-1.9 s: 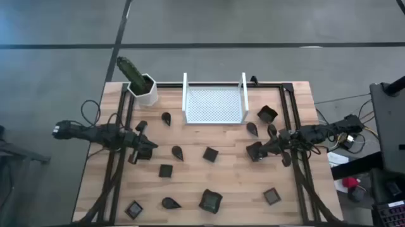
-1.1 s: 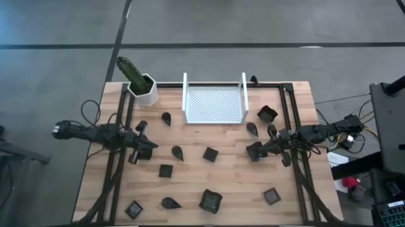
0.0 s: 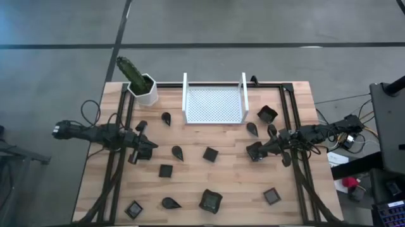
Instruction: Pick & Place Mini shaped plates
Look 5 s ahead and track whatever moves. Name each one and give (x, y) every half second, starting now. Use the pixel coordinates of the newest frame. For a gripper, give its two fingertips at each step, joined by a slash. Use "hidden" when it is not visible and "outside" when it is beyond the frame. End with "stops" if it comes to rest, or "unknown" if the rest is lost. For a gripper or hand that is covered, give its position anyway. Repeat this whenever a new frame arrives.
robot's right gripper: (259, 149)/(259, 149) (259, 149)/(259, 149) (265, 150)/(265, 150) (260, 137)/(260, 137) (257, 135)/(257, 135) (260, 137)/(260, 137) (260, 139)/(260, 139) (259, 140)/(259, 140) (258, 141)/(261, 138) (262, 143)/(265, 141) (263, 146)/(265, 144)

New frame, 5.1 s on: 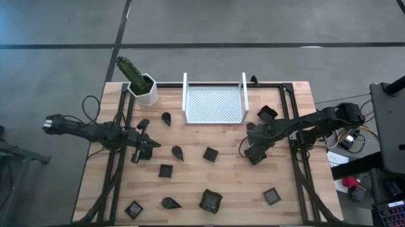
large black wavy square dish: (256, 154) (256, 154) (256, 154) (255, 154) (247, 151) (238, 140) (233, 122) (227, 104) (228, 100) (230, 100) (232, 101)
robot's right gripper: (262, 146)/(265, 144) (259, 146)/(262, 144) (258, 148)/(261, 146) (255, 150)/(257, 149) (247, 147)/(247, 147) (231, 127)/(231, 126) (223, 107)/(223, 107) (222, 95)/(222, 95) (226, 94)/(226, 94) (228, 96)/(228, 96) (229, 97)/(229, 97)

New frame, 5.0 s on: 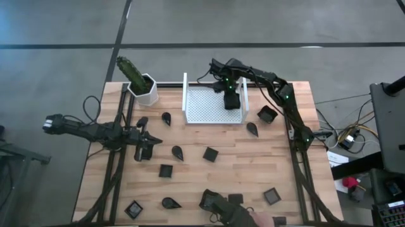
robot's left gripper: (164, 143)/(164, 143) (164, 143)/(164, 143) (164, 143)/(164, 143) (164, 143)/(164, 143) (164, 143)/(164, 143) (164, 142)/(164, 142) (167, 139)/(167, 139) (183, 143)/(183, 143) (196, 150)/(196, 150) (200, 150)/(201, 154) (205, 148)/(207, 151)
robot's right gripper: (229, 97)/(229, 97) (229, 98)/(229, 98) (230, 97)/(230, 97) (230, 98)/(229, 96) (229, 93)/(229, 91) (227, 84)/(227, 84) (231, 104)/(231, 104) (235, 124)/(235, 124) (236, 135)/(236, 135) stops

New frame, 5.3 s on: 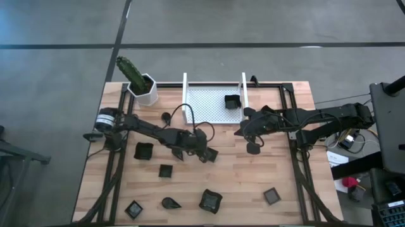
small black square dish: (211, 154) (211, 154) (211, 154) (211, 155) (211, 155) (213, 141) (213, 118) (213, 103) stops
robot's left gripper: (204, 147)/(206, 149) (205, 149)/(207, 151) (206, 149)/(208, 151) (207, 150)/(209, 153) (209, 151)/(209, 151) (214, 136)/(214, 136) (212, 107)/(212, 107) (213, 96)/(213, 96) (214, 99)/(214, 99) stops

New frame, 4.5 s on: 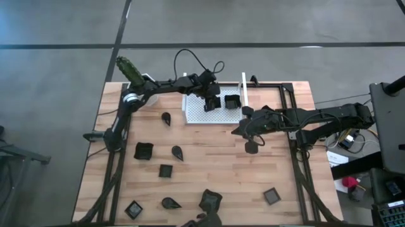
robot's left gripper: (216, 98)/(216, 98) (216, 98)/(216, 98) (216, 98)/(216, 99) (217, 95)/(217, 97) (215, 102)/(215, 102) (194, 126)/(194, 126) (179, 148)/(179, 148) (175, 157)/(175, 157) (176, 157)/(175, 160) (178, 156)/(177, 159) (178, 156)/(178, 156)

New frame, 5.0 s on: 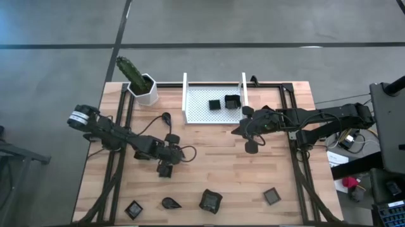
black teardrop dish: (179, 152) (194, 142) (202, 131) (206, 121) (209, 110) (209, 106) (207, 106) (203, 106) stops
robot's left gripper: (178, 156)/(178, 156) (193, 151)/(193, 151) (200, 117)/(200, 117) (210, 98)/(210, 98) (204, 108)/(204, 108) (203, 113)/(203, 113) (201, 111)/(201, 111) (200, 107)/(200, 107) stops

